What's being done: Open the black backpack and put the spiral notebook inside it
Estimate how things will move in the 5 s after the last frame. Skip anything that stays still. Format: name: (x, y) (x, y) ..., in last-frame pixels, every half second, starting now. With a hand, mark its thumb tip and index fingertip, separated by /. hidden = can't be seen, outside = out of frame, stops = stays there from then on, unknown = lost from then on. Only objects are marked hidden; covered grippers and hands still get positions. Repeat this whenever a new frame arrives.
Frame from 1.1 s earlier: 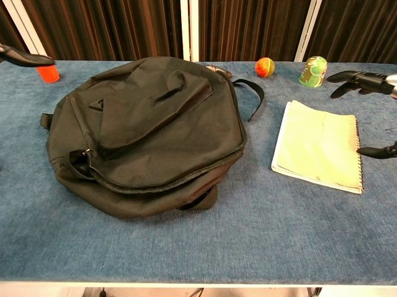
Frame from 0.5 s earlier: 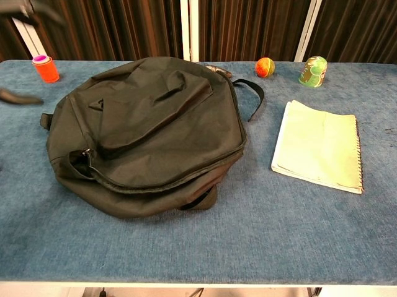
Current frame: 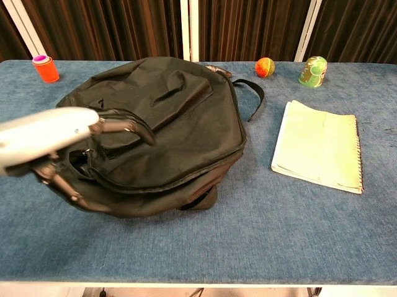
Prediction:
black backpack: (148, 136) (148, 136) (149, 136) (148, 127) (148, 113) stops
yellow spiral notebook: (319, 147) (319, 147) (319, 147) (319, 147) (319, 147) (319, 147) (315, 145) (305, 137) (285, 120) (271, 110) (266, 108)
left robot hand: (111, 210)/(154, 144) (145, 190)/(172, 143) (155, 137)/(166, 115) (144, 80)/(146, 70) (119, 20)/(117, 14) (123, 30)/(120, 24) (128, 37)/(127, 31) (131, 40)/(129, 34) (130, 37)/(128, 31) (128, 32)/(126, 26) (126, 31)/(124, 24)
right robot hand: outside outside outside outside (396, 152)/(369, 105) (360, 171)/(320, 129) (355, 169)/(319, 134) (341, 155)/(313, 132) (315, 128)/(295, 113) (293, 112)/(277, 101) (283, 115)/(280, 107)

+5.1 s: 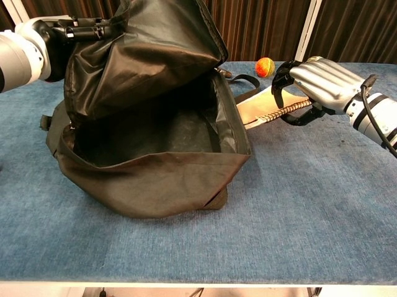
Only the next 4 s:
black backpack: (149, 113) (148, 110) (147, 109) (144, 107) (140, 106) (135, 109) (134, 111) (140, 120) (143, 142)
yellow spiral notebook: (265, 108) (285, 102) (286, 75) (208, 96) (172, 124) (159, 137) (159, 143) (161, 143) hidden
left robot hand: (125, 30)/(123, 24) (123, 20)/(122, 14) (127, 11)/(126, 6) (120, 2)/(119, 0) (109, 0)/(109, 0) (106, 0)/(106, 0) (103, 0)/(103, 0) (115, 27)/(113, 20) (101, 92)/(133, 52)
right robot hand: (281, 115)/(281, 108) (306, 107)/(306, 99) (325, 75)/(323, 59) (261, 83)/(249, 63) (210, 112)/(200, 99) (199, 127)/(189, 119) (210, 143)/(181, 102) (292, 120)/(259, 48) outside

